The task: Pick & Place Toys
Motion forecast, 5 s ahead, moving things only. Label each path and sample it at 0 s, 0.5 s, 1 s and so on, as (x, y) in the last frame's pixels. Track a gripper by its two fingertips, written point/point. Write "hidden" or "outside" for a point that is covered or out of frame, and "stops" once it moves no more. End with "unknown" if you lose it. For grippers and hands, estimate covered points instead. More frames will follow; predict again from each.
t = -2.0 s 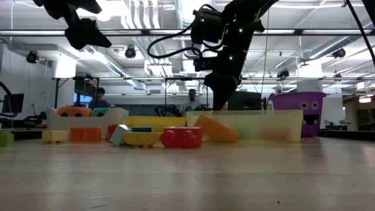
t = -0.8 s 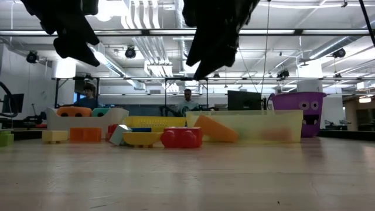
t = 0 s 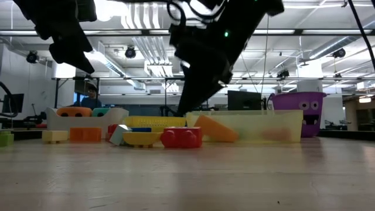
red toy block: (182, 137) (184, 137) (182, 138) (180, 138) (191, 75) (233, 87) (248, 111) (259, 128) (264, 133) (264, 134) (267, 134)
robot's right gripper: (181, 111)/(189, 109) (181, 133)/(188, 130) (179, 146)/(185, 141) (178, 142)/(183, 139) (189, 80)/(193, 81) (232, 90)/(235, 89) (237, 115)/(241, 114) (257, 132)/(262, 131) (255, 134)/(261, 134) (250, 133)/(259, 132) (249, 121)/(257, 121)

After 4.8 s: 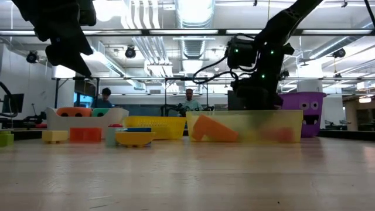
yellow curved toy block: (135, 139) (135, 139) (135, 139) (135, 139) (135, 139) (137, 139) (142, 128) (149, 84) hidden hidden hidden
pale mint toy block: (115, 137) (115, 137) (115, 137) (115, 137) (115, 137) (111, 137) (106, 137) stops
robot's left gripper: (91, 75)/(91, 55) (89, 73)/(86, 52) (120, 77)/(103, 66) (131, 116)/(118, 119) (133, 134)/(119, 139) (124, 143)/(116, 144) (130, 141)/(128, 141) (147, 64)/(140, 46) outside outside outside
robot's right gripper: (250, 129)/(258, 128) (246, 103)/(253, 105) (241, 76)/(247, 82) (244, 75)/(250, 80) (240, 78)/(246, 82) (243, 71)/(248, 74) (246, 63)/(251, 69) (236, 5)/(228, 16) outside outside outside

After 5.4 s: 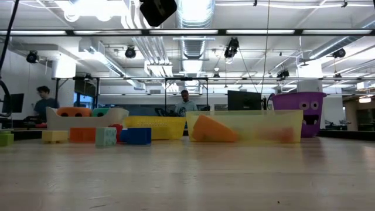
yellow curved toy block: hidden hidden hidden hidden (196, 13) (222, 55) (248, 97) (264, 117) (260, 130) stops
robot's left gripper: outside outside outside outside (118, 34)/(114, 3) (107, 82)/(109, 70) (110, 82)/(112, 70) (117, 79)/(122, 64) (115, 81)/(121, 68) (112, 97)/(118, 87) (108, 98)/(119, 87)
robot's right gripper: outside outside outside outside (199, 20)/(202, 23) (227, 78)/(230, 77) (248, 109)/(250, 109) (262, 116)/(264, 115) (262, 129)/(265, 129) (260, 131)/(266, 130) (257, 128)/(266, 126)

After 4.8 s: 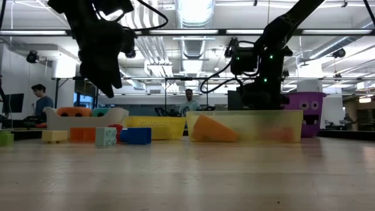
pale mint toy block: (106, 137) (106, 137) (106, 137) (106, 137) (112, 129) (119, 118) hidden hidden hidden hidden hidden
robot's left gripper: (112, 97)/(118, 87) (101, 106)/(115, 95) (98, 127)/(116, 123) (100, 137)/(113, 137) (105, 137)/(110, 137) (127, 102)/(130, 99) (175, 5)/outside outside outside stops
robot's right gripper: (259, 131)/(267, 129) (254, 118)/(263, 117) (248, 103)/(257, 104) (248, 98)/(255, 100) (248, 98)/(255, 100) (245, 87)/(246, 89) (215, 10)/(213, 7) outside outside outside outside

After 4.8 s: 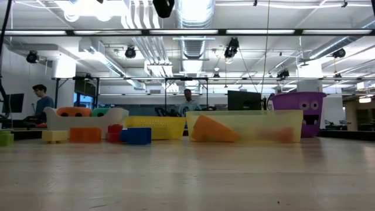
pale mint toy block: hidden hidden hidden hidden (231, 89) (242, 116) (241, 127) (241, 131) stops
robot's left gripper: outside outside outside (159, 29)/(162, 1) (120, 69)/(131, 59) (115, 71)/(128, 64) (115, 72)/(128, 64) (115, 72)/(127, 65) (115, 72)/(127, 64) (115, 72)/(127, 65) (110, 93)/(118, 90)
robot's right gripper: outside outside outside (204, 32)/(206, 30) (230, 99)/(232, 100) (239, 118)/(242, 119) (235, 134)/(239, 134) (236, 135)/(240, 134) (235, 135)/(239, 135) (235, 136)/(243, 136) (233, 114)/(242, 117)

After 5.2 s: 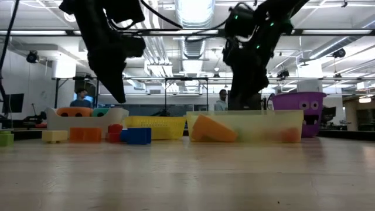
blue toy block: (136, 136) (136, 136) (136, 136) (138, 120) (140, 104) (162, 22) hidden hidden hidden hidden hidden
robot's left gripper: (121, 101)/(122, 101) (134, 115)/(126, 120) (137, 134)/(128, 142) (140, 138)/(136, 140) (142, 110)/(138, 105) (168, 21)/(164, 1) outside outside outside outside outside
robot's right gripper: (232, 99)/(240, 104) (252, 79)/(251, 93) (265, 39)/(253, 67) (254, 27)/(236, 56) (248, 12)/(226, 42) outside outside outside outside outside outside

